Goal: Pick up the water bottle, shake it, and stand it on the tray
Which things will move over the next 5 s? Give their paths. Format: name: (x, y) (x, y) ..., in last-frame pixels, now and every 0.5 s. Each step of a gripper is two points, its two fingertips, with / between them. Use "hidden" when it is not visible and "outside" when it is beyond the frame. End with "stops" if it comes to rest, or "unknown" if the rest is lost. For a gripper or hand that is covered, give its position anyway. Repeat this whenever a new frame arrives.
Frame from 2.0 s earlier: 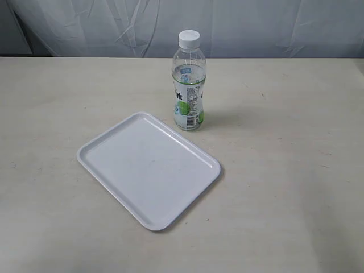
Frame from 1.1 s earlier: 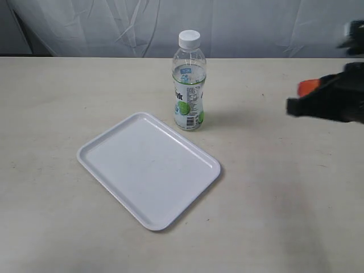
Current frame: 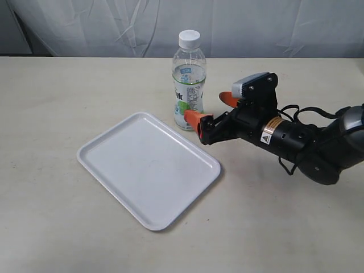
clear water bottle with white cap: (189, 83) (189, 83) (185, 82) (184, 81) (187, 79) (195, 67) (179, 69) (186, 66) (194, 63) (195, 37) (198, 22)
robot's right gripper: (187, 114)/(223, 96) (176, 99)/(210, 81) (163, 103)/(198, 86) (164, 90)/(200, 78) (172, 93)/(194, 86) (179, 81)/(204, 71) (160, 90)/(191, 78) (162, 82)/(194, 72) (178, 86)/(210, 75) (169, 61)/(205, 48) (180, 39)/(220, 25)

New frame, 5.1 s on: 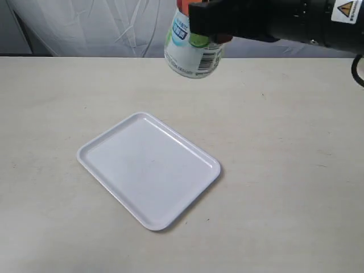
clear water bottle with white cap: (198, 20) (195, 30) (202, 73) (221, 51) (238, 49) (213, 55) (200, 65) (175, 85) (151, 107) (144, 118) (143, 121)
robot's right gripper: (179, 7)/outside (174, 33)/(214, 19) (177, 85)/(211, 71) (211, 59)/(246, 54) (196, 69)/(231, 55) (189, 72)/(224, 54) (175, 30)/(216, 15) (143, 72)/(177, 57) (133, 129)/(159, 113) (133, 139)/(156, 118) (134, 141)/(157, 121)

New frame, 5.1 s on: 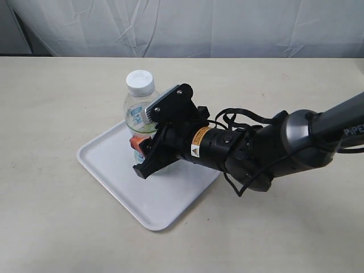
clear water bottle with white cap: (143, 122) (148, 122) (152, 122) stops
robot's right gripper: (134, 141)/(158, 121) (137, 140)/(163, 121) (138, 141)/(164, 122) (138, 151)/(172, 125) (150, 159)/(185, 131) (191, 181)/(205, 168) (249, 176)/(250, 176) (360, 161)/(360, 161) outside outside outside

